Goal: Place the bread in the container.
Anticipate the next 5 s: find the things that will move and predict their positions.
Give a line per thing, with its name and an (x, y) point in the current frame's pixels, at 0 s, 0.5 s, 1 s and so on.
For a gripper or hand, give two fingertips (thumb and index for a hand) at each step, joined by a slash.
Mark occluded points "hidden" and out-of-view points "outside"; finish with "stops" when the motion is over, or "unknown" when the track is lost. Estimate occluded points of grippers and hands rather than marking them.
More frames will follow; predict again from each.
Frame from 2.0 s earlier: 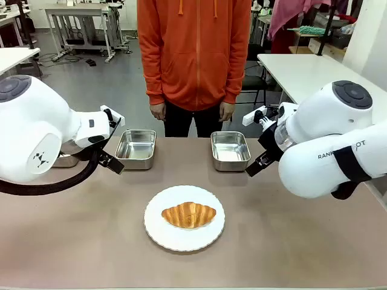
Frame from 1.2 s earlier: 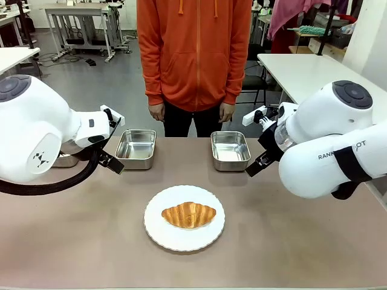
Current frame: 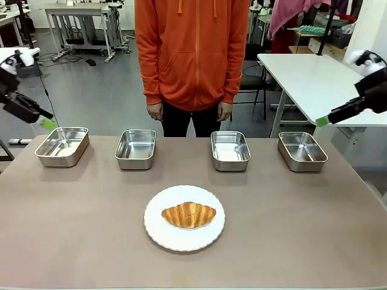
robot's left gripper: (58, 129)/(56, 120) (52, 134)/(51, 123) (24, 104)/(21, 94) (10, 98)/(10, 86) (7, 96)/(9, 84) stops
robot's right gripper: (330, 114)/(315, 122) (328, 116)/(313, 125) (351, 98)/(337, 104) (364, 95)/(353, 99) (372, 96)/(361, 99) stops

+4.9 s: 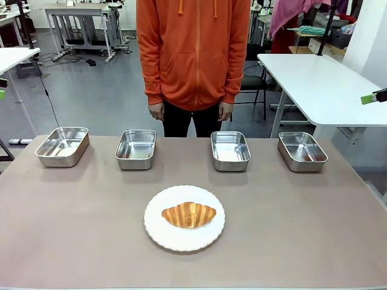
hand on the left: (163, 117)/(163, 120) (166, 117)/(166, 120) (169, 117)/(169, 120) (177, 116)/(176, 119) (184, 116)/(183, 119) (183, 115)/(182, 118) (175, 115)/(174, 119) (167, 117)/(166, 120) (163, 118)/(162, 121) stops
hand on the right: (220, 117)/(218, 121) (245, 118)/(251, 122) (271, 120)/(283, 124) (281, 125)/(294, 130) stops
robot's right gripper: (372, 96)/(361, 100) (372, 96)/(361, 100) (372, 96)/(361, 100) (372, 96)/(361, 100) (372, 96)/(361, 100) (370, 96)/(360, 100) (316, 91)/(310, 100) (256, 128)/(259, 144) (240, 156)/(244, 175) (237, 156)/(241, 174) (200, 165)/(201, 186)

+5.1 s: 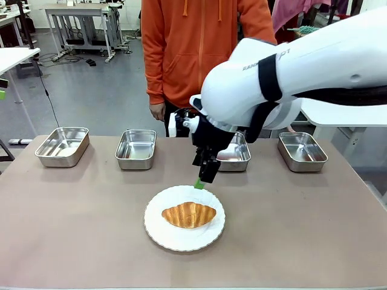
golden croissant: (189, 215) (189, 215) (189, 215) (189, 215) (189, 215) (189, 215) (189, 214) (189, 210) (220, 184) (259, 152) (284, 139)
robot's right gripper: (195, 168)/(197, 188) (189, 179)/(190, 201) (186, 194)/(187, 217) (187, 200)/(187, 223) (187, 203)/(187, 227) (186, 212)/(186, 234) (186, 216)/(186, 228) (186, 216)/(186, 227) (195, 197)/(193, 207) (246, 148)/(239, 155) (283, 143)/(272, 146)

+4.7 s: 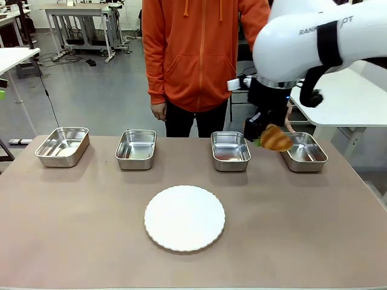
golden croissant: (275, 139) (290, 139) (304, 140) (312, 144) (315, 147) (313, 143) (304, 148) (299, 153) stops
hand on the right: (281, 124)/(294, 132) (280, 124)/(293, 132) (279, 123)/(293, 132) (279, 123)/(293, 132) (279, 123)/(293, 132) (279, 123)/(292, 132) (279, 123)/(292, 132) (279, 123)/(291, 132) (267, 122)/(276, 130) (247, 120)/(251, 127) (226, 118)/(225, 123)
robot's right gripper: (266, 143)/(256, 147) (280, 144)/(269, 147) (292, 143)/(281, 145) (311, 150)/(300, 151) (311, 151)/(300, 151) (315, 142)/(296, 143) (316, 139)/(293, 140) (316, 139)/(293, 140) (316, 139)/(293, 140) (315, 137)/(291, 138) (311, 142)/(284, 144)

